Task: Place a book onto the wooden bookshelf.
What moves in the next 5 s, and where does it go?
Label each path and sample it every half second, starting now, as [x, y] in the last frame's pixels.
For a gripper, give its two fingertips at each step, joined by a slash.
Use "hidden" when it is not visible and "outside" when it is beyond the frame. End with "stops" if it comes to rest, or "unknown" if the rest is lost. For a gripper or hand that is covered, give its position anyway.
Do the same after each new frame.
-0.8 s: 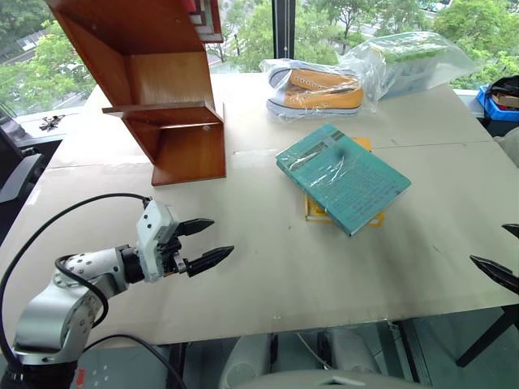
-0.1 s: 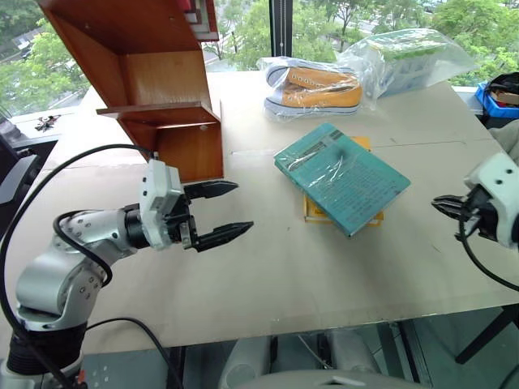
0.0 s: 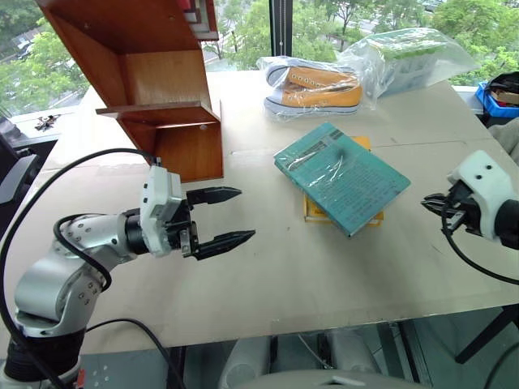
teal plastic-wrapped book: [341, 174] [337, 171] [332, 169] [325, 167] [319, 168] [319, 168] [286, 132] [230, 73] [164, 45] [161, 62] [158, 79]
left gripper: [242, 192]/[256, 232] [240, 192]/[258, 221] [238, 192]/[260, 211] [250, 195]/[269, 198] [283, 202]/[292, 180] [295, 192]/[302, 171] [277, 153]/[283, 129] [239, 94]/[244, 64] [185, 58]/[188, 24] [209, 101]/[217, 89] [233, 144]/[246, 154]
right gripper: [424, 198]/[421, 203] [416, 192]/[412, 198] [408, 187]/[403, 194] [414, 190]/[402, 210] [433, 197]/[409, 238] [426, 200]/[399, 240] [420, 185]/[393, 225] [415, 158]/[390, 198] [412, 135]/[388, 175] [418, 128]/[394, 169] [425, 120]/[401, 163]

